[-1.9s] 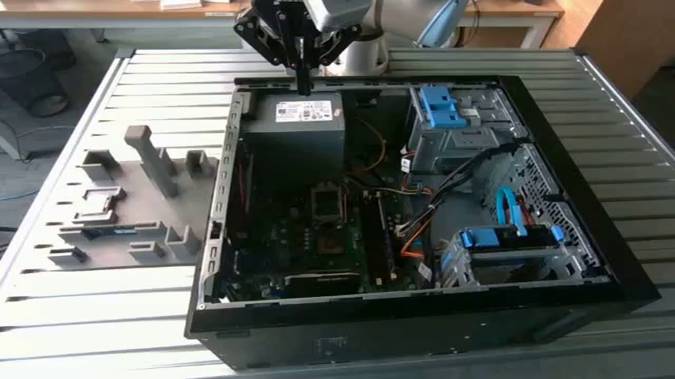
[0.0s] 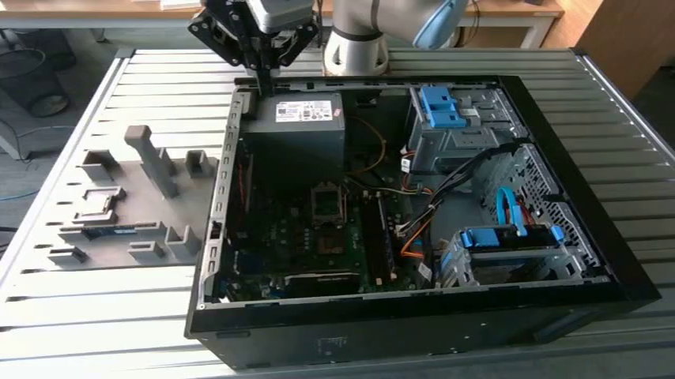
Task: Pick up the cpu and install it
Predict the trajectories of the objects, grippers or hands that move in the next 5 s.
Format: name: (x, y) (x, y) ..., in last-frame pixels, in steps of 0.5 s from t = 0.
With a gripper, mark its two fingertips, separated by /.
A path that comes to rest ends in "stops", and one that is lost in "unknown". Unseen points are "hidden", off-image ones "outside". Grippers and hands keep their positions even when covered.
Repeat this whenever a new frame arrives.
gripper: (272, 94)/(272, 94) (261, 94)/(261, 94) (255, 95)/(255, 95) (248, 95)/(248, 95) (241, 95)/(241, 95) (234, 96)/(234, 96) (223, 96)/(222, 96) (211, 97)/(211, 97) (201, 97)/(201, 97) (195, 97)/(195, 97) (188, 98)/(188, 98)

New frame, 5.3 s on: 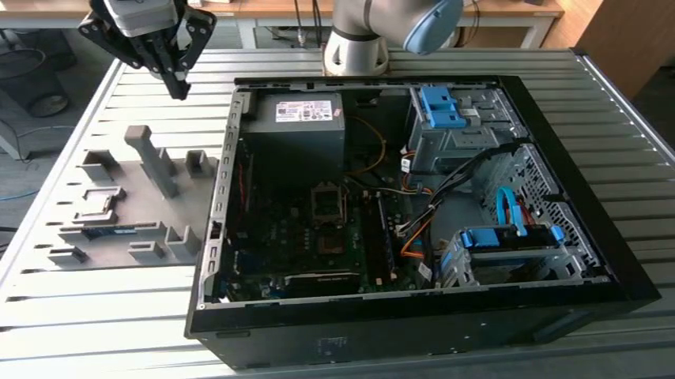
gripper: (184, 98)/(184, 98) (177, 98)/(177, 98) (170, 98)/(170, 98) (163, 99)/(162, 99) (156, 99)/(155, 99) (149, 100)/(149, 100) (141, 101)/(141, 101) (134, 101)/(134, 101) (129, 102)/(128, 102) (124, 103)/(124, 103) (120, 104)/(120, 104)

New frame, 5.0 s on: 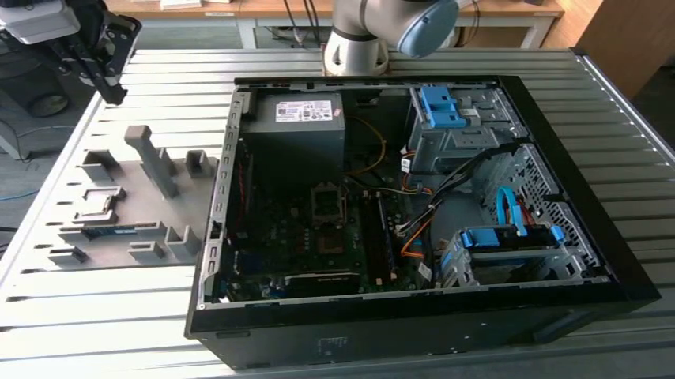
gripper: (120, 104)/(120, 104) (116, 104)/(116, 104) (112, 105)/(112, 105) (108, 105)/(108, 105) (104, 107)/(104, 107) (98, 110)/(98, 110) (94, 113)/(94, 113) (93, 115)/(93, 115) (94, 117)/(93, 117) stops

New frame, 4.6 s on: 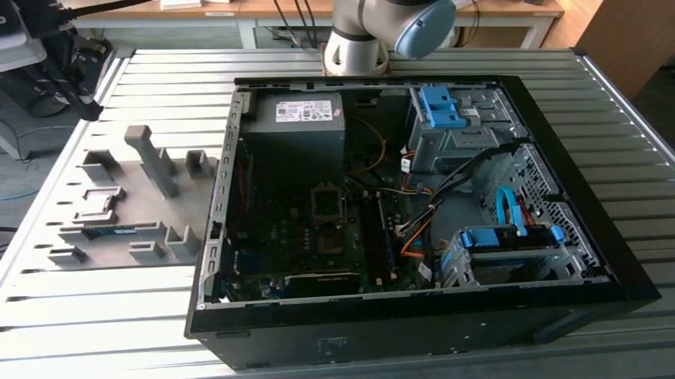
gripper: (96, 120)/(95, 120) (97, 121)/(96, 121) (97, 122)/(97, 122) (95, 122)/(94, 122) (92, 123)/(92, 123) (90, 124)/(90, 124) (88, 125)/(88, 125) (87, 126)/(87, 126) stops

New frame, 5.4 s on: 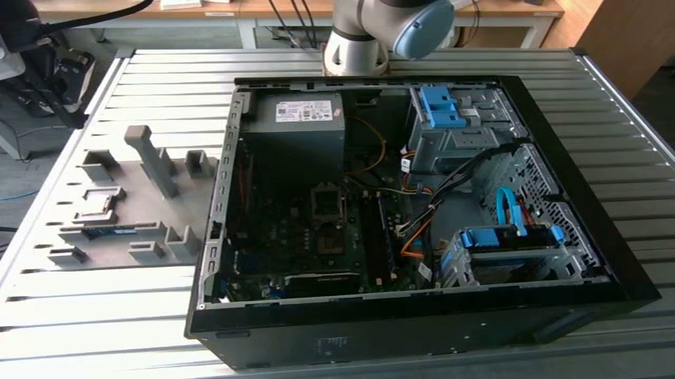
gripper: (82, 128)/(81, 128) (80, 129)/(80, 129) (80, 132)/(80, 132) (82, 135)/(81, 135) (84, 140)/(84, 140) (83, 145)/(83, 145) (83, 150)/(83, 150) (83, 153)/(83, 153) (81, 156)/(81, 156) stops

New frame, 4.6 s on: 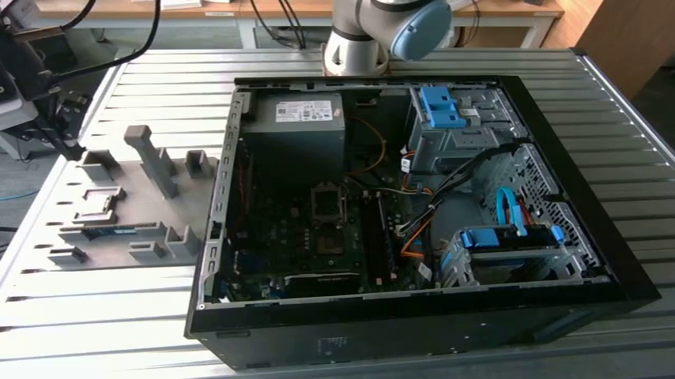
gripper: (80, 160)/(80, 160) (81, 162)/(81, 162) (82, 163)/(82, 163) (84, 165)/(83, 165) (85, 167)/(85, 167) (88, 170)/(88, 170) (88, 172)/(88, 172) stops

